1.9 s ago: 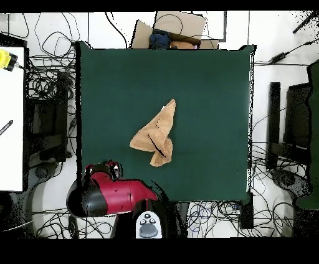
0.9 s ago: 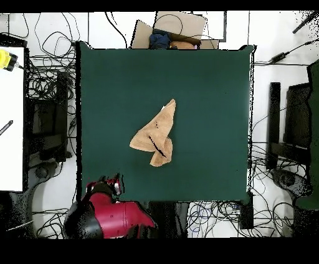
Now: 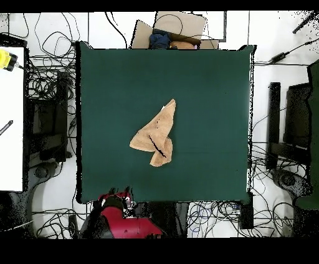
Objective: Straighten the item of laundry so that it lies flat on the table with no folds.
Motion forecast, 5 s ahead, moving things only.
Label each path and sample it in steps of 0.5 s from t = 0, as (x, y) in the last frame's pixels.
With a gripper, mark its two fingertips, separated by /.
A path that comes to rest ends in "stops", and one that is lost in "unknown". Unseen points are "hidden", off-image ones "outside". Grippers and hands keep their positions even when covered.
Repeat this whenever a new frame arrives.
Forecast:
tan towel: (158, 135) (158, 135) (158, 135) (158, 135) (158, 135) (158, 135) (158, 135) (158, 135) (156, 135) (149, 134) (144, 134)
gripper: (113, 187)/(124, 185) (122, 182)/(132, 181) (121, 165)/(131, 163) (123, 161)/(134, 159) (124, 147)/(135, 144) (126, 121)/(136, 116) (135, 113)/(145, 108) (168, 119)/(178, 114) (182, 133)/(190, 128) (159, 145)/(165, 139) (145, 150)/(152, 143)

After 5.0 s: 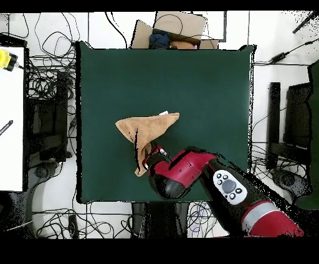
gripper: (145, 150)/(151, 143) (148, 160)/(154, 153) (146, 170)/(153, 163) (139, 177)/(146, 171) (129, 175)/(136, 169) (128, 173)/(135, 167) (136, 170)/(142, 167) (139, 167)/(139, 167) (138, 170)/(138, 170) (154, 182)/(154, 182) (146, 192)/(154, 190)

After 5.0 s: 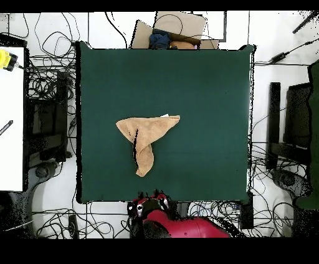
gripper: (142, 191)/(153, 189) (120, 185)/(130, 181) (121, 183)/(131, 179) (126, 179)/(136, 176) (135, 177)/(145, 175) (140, 165)/(150, 164) (137, 158)/(147, 158) (135, 154)/(145, 155) (124, 154)/(135, 155) (120, 149)/(130, 150) (119, 150)/(129, 150)

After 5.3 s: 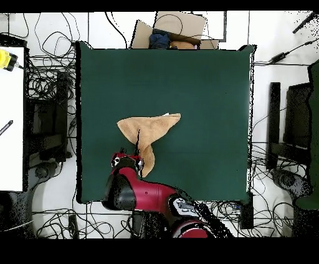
gripper: (124, 147)/(134, 149) (128, 144)/(138, 146) (128, 137)/(138, 139) (139, 134)/(149, 135) (164, 132)/(174, 133) (158, 133)/(167, 133) (138, 134)/(148, 134) (131, 131)/(141, 130) (140, 134)/(150, 134) (143, 138)/(152, 137) (142, 137)/(148, 136)

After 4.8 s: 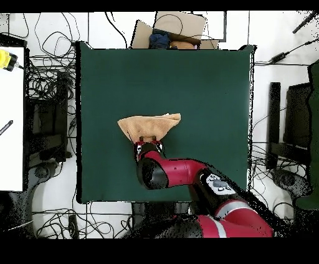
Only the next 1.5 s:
gripper: (141, 137)/(150, 136) (143, 137)/(143, 137) (144, 136)/(144, 136) (156, 142)/(156, 142)

